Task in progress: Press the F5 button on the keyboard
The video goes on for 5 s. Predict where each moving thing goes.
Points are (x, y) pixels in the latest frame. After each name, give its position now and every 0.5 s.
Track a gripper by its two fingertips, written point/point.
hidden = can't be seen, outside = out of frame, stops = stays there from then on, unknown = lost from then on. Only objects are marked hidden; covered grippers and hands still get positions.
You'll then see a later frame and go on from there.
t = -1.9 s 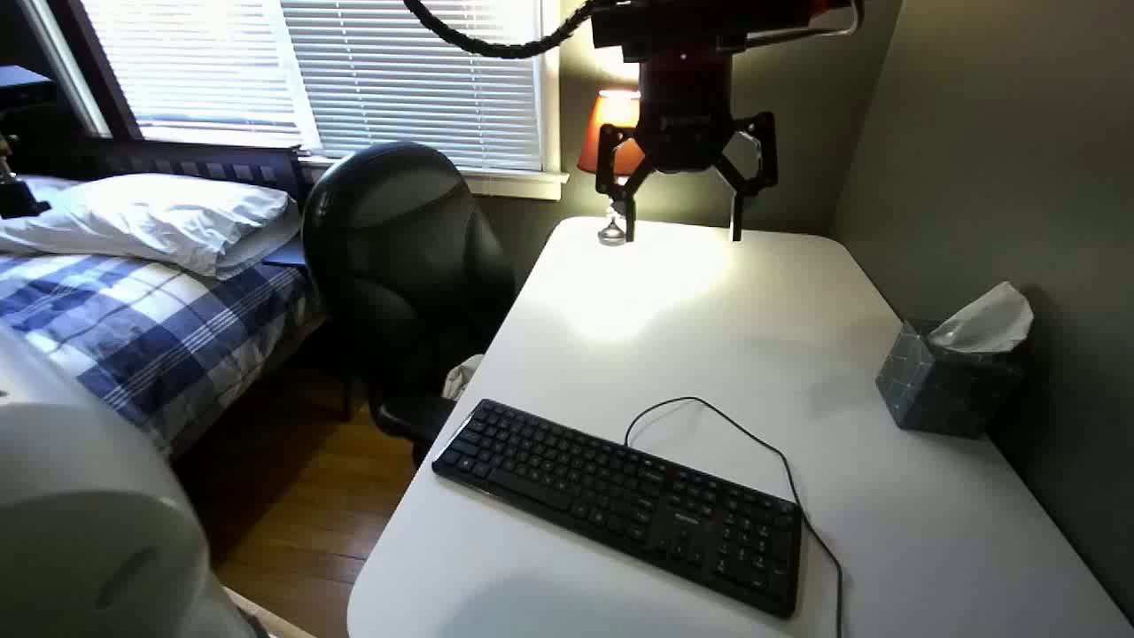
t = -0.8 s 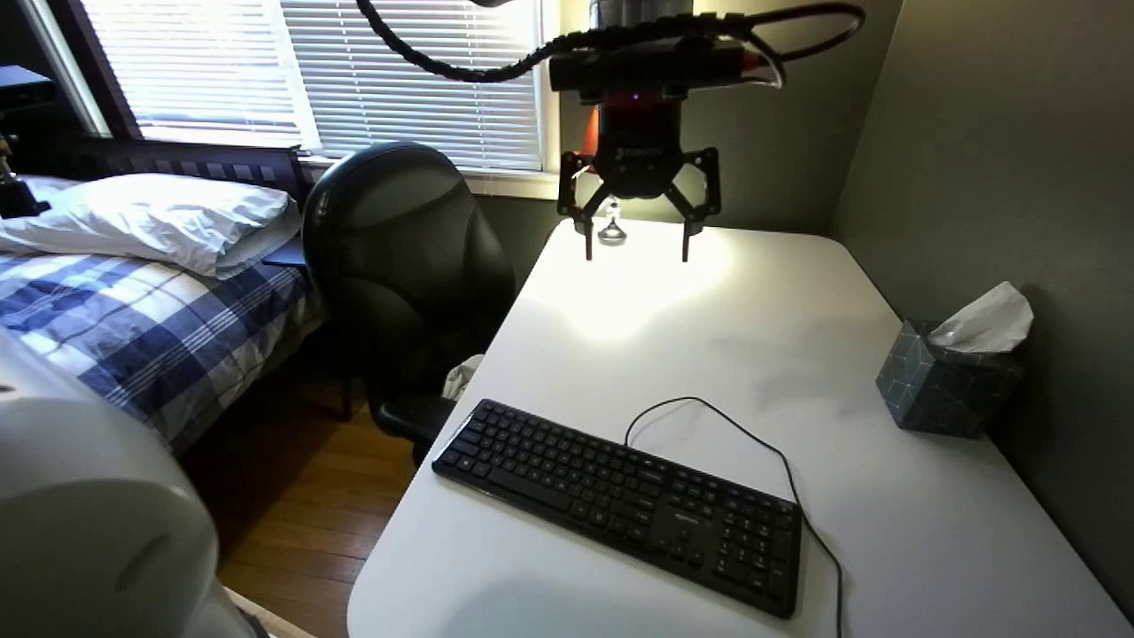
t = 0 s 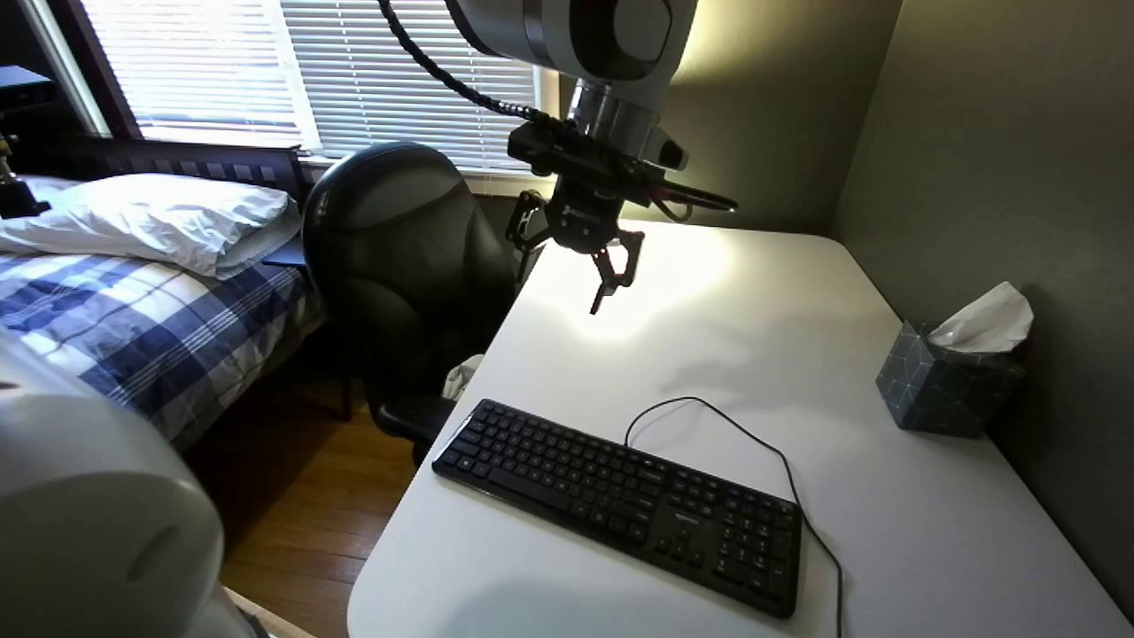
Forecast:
gripper: (594, 313)/(527, 286) (594, 313)/(527, 286) (582, 327)/(515, 301) (576, 347)/(513, 321) (578, 363)/(519, 338) (569, 381)/(524, 361) (557, 394)/(544, 389) (549, 395)/(549, 395) (541, 395)/(541, 395) (535, 405)/(535, 404) (534, 415)/(534, 415)

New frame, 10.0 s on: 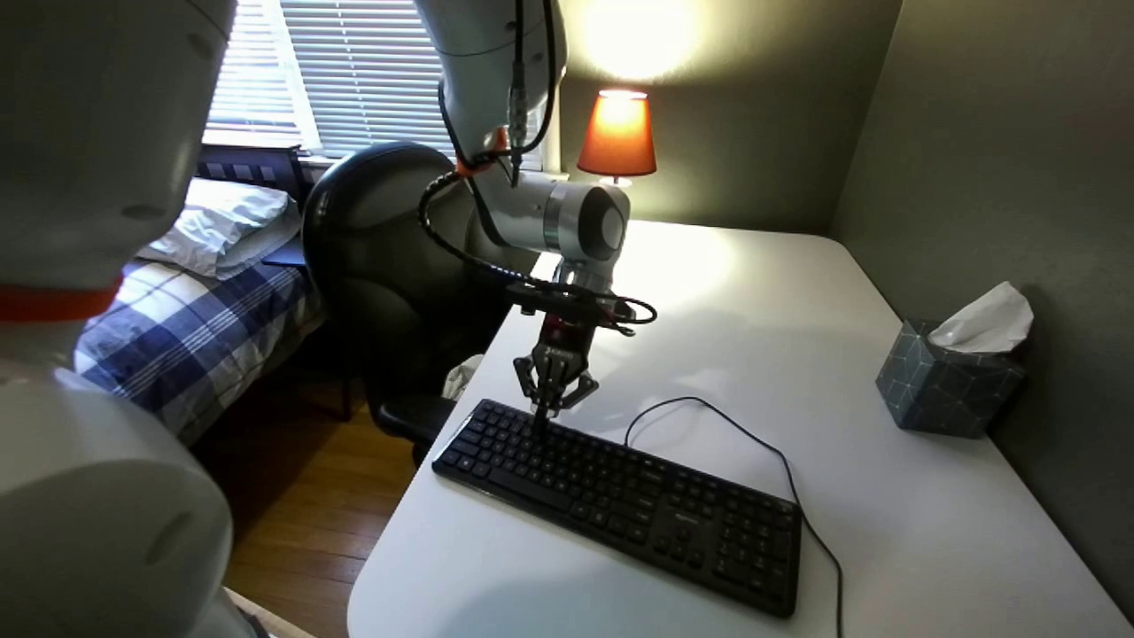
gripper: (541, 435)/(540, 435) (541, 435)/(541, 434) (541, 435)/(541, 435) (541, 435)/(541, 435) (541, 435)/(541, 435) (541, 435)/(541, 435) (544, 433)/(544, 433) (551, 434)/(539, 431) (569, 424)/(526, 412) (575, 411)/(517, 397) (572, 402)/(514, 390)

